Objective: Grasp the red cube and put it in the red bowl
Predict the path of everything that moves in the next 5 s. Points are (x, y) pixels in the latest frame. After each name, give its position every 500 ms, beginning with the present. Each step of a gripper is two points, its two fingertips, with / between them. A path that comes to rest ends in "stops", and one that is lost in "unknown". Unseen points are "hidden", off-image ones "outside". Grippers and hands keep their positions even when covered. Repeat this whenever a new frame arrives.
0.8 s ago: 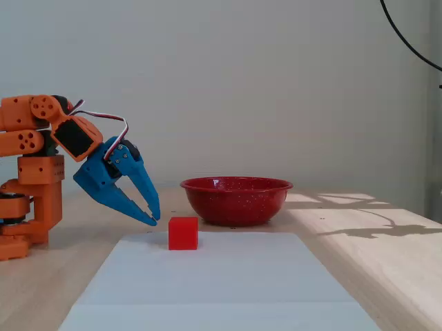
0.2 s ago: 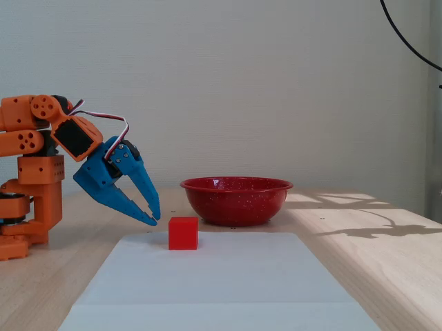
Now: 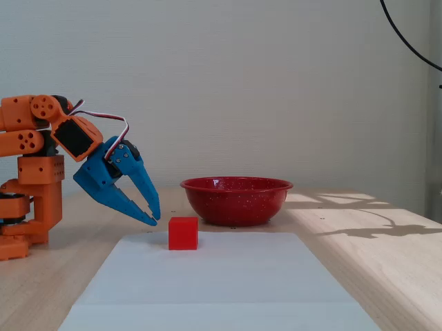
blue gripper: (155, 225)/(158, 219) (131, 241)/(135, 236) (126, 214)/(137, 209) (121, 194)/(145, 190) (136, 203)/(188, 189) (149, 214)/(224, 192) (154, 232)/(230, 214) (160, 244)/(233, 228) (163, 246)/(233, 230) (163, 246)/(231, 232) (163, 246)/(211, 242)

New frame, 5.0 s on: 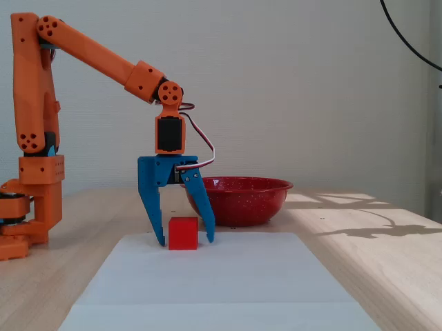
red cube: (183, 233) (186, 215) (198, 175) (215, 125) (220, 129) (228, 165) hidden hidden hidden hidden hidden
blue gripper: (163, 246)/(211, 242) (169, 227)/(208, 226) (185, 189)/(217, 185) (206, 140)/(234, 130) (216, 145)/(237, 131) (220, 171)/(241, 155) (212, 181)/(241, 161) (219, 147)/(222, 142) (191, 141)/(194, 134) (185, 185)/(187, 179) (182, 197)/(183, 190)

